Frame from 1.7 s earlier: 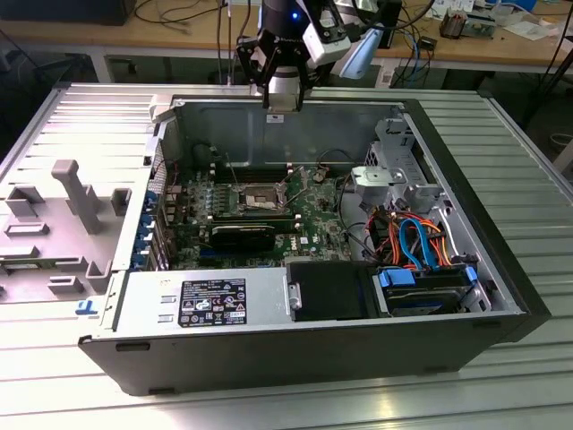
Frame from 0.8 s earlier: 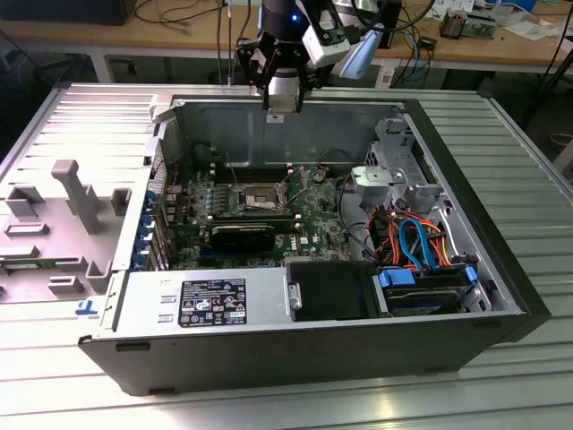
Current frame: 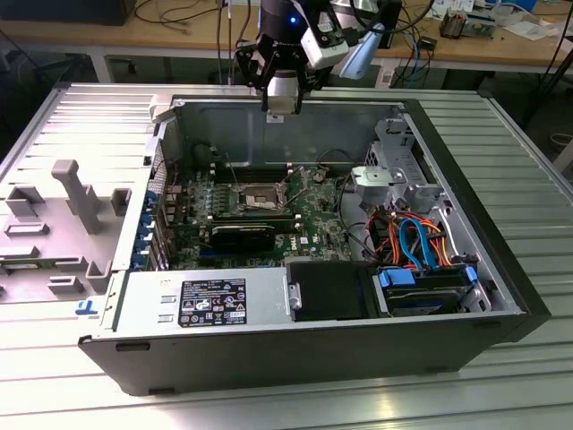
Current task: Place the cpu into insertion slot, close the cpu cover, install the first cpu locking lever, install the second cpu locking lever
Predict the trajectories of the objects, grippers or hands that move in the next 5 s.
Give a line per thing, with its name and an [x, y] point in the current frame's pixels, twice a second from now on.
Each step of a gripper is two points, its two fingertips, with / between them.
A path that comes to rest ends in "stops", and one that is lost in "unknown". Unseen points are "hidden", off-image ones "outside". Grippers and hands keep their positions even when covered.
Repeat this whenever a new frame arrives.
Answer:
square silver CPU: [281, 106] [279, 107] [278, 107] [276, 108] [275, 110] [274, 111] [273, 113] stops
gripper: [295, 110]/[267, 108] [293, 111]/[265, 110] [292, 112]/[263, 111] [289, 114]/[261, 112] [288, 115]/[260, 114] [287, 117]/[259, 116] [287, 118]/[259, 117] stops

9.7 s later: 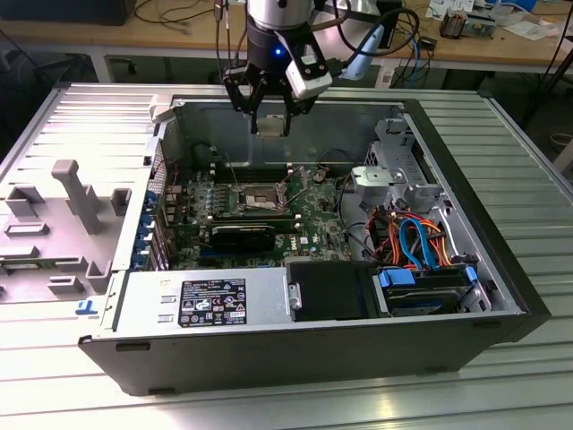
square silver CPU: [270, 127] [270, 128] [270, 128] [270, 129] [268, 131] [267, 133] [266, 136] [266, 139] [266, 141] [265, 144] [265, 146]
gripper: [284, 132]/[256, 131] [284, 132]/[256, 131] [284, 133]/[256, 132] [283, 134]/[256, 133] [282, 135]/[255, 134] [281, 138]/[253, 137] [279, 141]/[252, 140] [279, 142]/[252, 141] [279, 143]/[252, 142] [279, 146]/[252, 145] [279, 150]/[252, 150]

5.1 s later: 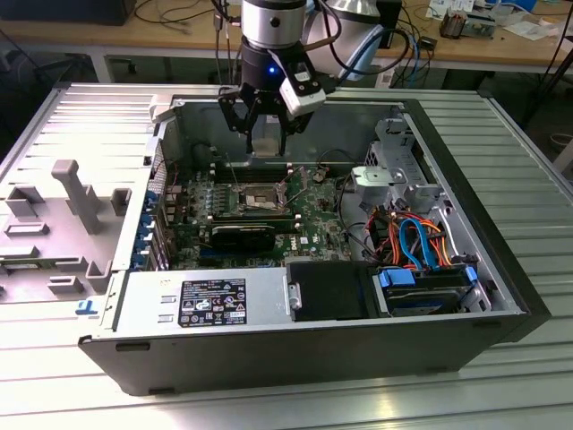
square silver CPU: [265, 147] [265, 150] [264, 152] [263, 155] stops
gripper: [279, 151]/[252, 150] [279, 154]/[251, 153] [278, 156]/[250, 155] [277, 158]/[250, 157] [277, 161]/[250, 161] stops

